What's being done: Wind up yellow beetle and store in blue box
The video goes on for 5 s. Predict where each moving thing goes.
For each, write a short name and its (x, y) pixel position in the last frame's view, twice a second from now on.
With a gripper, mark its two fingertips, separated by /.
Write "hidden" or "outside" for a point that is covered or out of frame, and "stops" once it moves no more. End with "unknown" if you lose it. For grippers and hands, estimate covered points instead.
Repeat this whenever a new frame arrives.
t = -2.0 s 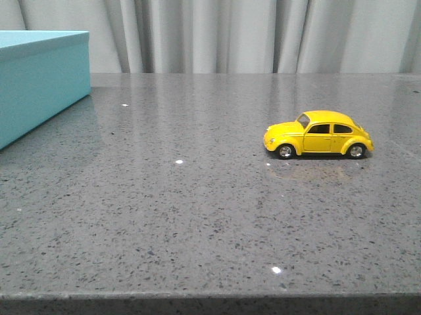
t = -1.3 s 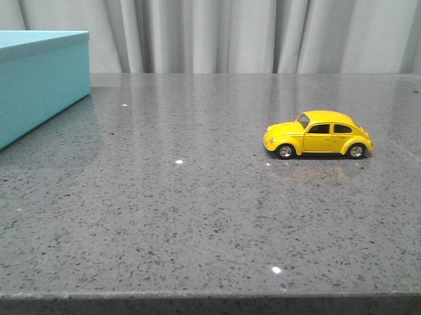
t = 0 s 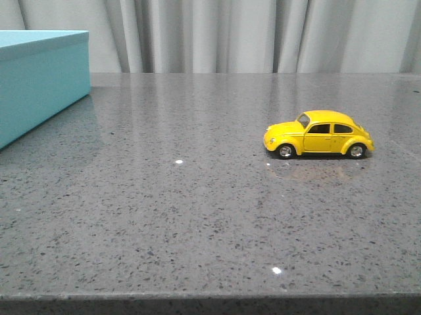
right gripper: outside outside outside outside outside (376, 47)/(420, 58) (322, 96)/(385, 106) (312, 97)/(373, 105) (301, 98)/(361, 105) (299, 113)/(360, 118) (296, 122)/(357, 127)

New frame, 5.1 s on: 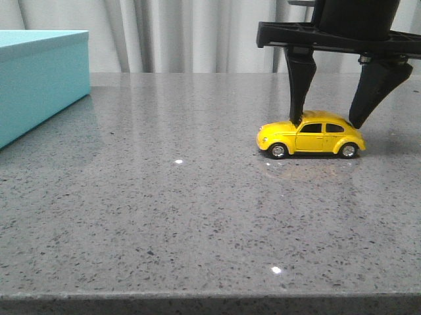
yellow toy beetle car: (311, 135) (331, 135) (393, 134) (360, 132) (259, 129) (159, 125) (79, 122) (79, 122) (79, 122) (79, 122) (90, 77)
right gripper: (295, 124)/(356, 128) (316, 125)/(372, 129) (386, 113)/(420, 117) (392, 64)/(420, 70) outside outside outside outside outside outside outside
left gripper: outside outside outside outside outside outside outside (63, 37)/(78, 26) (81, 109)/(90, 95) (90, 138)/(95, 123) (104, 89)/(108, 78)

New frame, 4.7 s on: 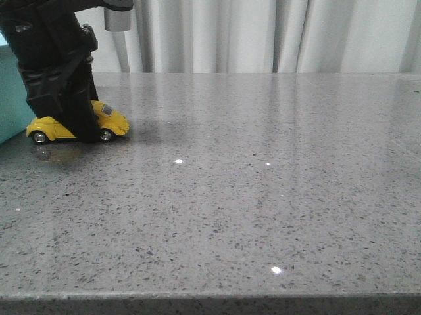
yellow toy beetle car: (78, 123) (98, 47) hidden hidden hidden hidden hidden hidden hidden hidden hidden
left gripper: (91, 140)/(95, 126) (113, 55)/(116, 45) outside outside outside outside outside outside outside outside outside

